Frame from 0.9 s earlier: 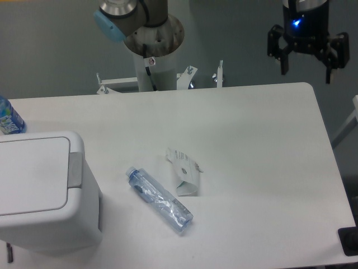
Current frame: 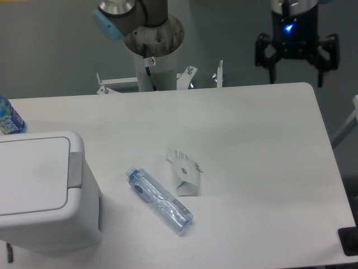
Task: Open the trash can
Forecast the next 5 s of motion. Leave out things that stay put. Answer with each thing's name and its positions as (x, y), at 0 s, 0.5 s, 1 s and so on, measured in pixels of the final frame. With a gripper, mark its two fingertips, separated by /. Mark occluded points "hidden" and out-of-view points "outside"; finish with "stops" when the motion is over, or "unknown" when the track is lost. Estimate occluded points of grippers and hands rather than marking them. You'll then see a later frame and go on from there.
gripper: (319, 83)/(275, 80) (277, 105)/(232, 111) (193, 137)/(150, 143) (137, 158)/(94, 158) (121, 168)/(77, 167) (119, 170)/(75, 169) (120, 172)/(76, 171) (121, 173)/(77, 173) stops

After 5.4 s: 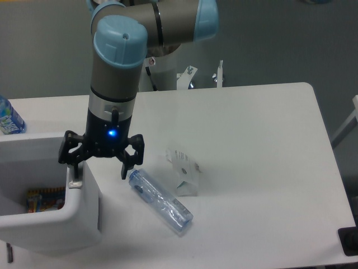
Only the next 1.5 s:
gripper: (121, 176)/(78, 176) (122, 174)/(75, 173) (202, 149)/(158, 160) (239, 126)/(197, 132)

